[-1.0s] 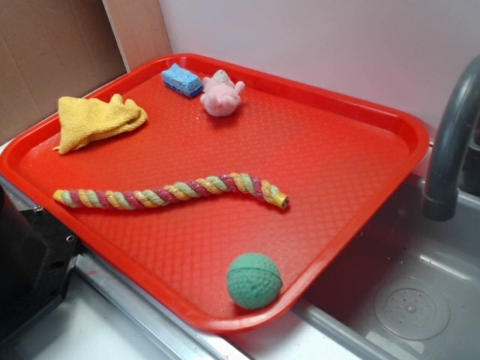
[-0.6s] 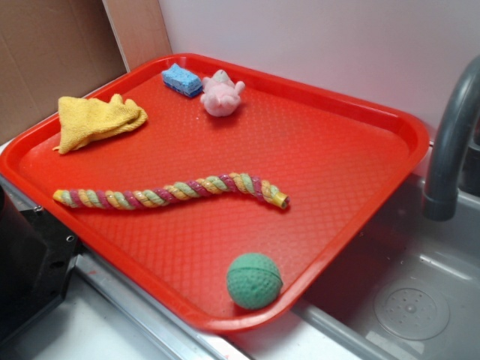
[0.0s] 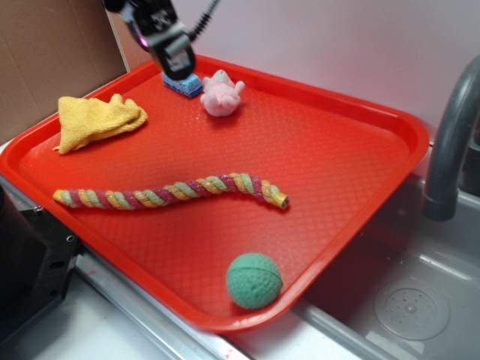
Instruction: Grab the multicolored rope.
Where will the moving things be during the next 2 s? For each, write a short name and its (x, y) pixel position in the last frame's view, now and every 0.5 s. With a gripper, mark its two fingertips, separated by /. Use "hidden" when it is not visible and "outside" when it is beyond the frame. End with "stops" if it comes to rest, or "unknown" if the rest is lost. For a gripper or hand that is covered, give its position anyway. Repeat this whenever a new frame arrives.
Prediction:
robot's right gripper: (164, 51)/(186, 70) (200, 100)/(213, 133) (209, 118)/(219, 155) (244, 167)/(243, 209) (259, 180)/(260, 200)

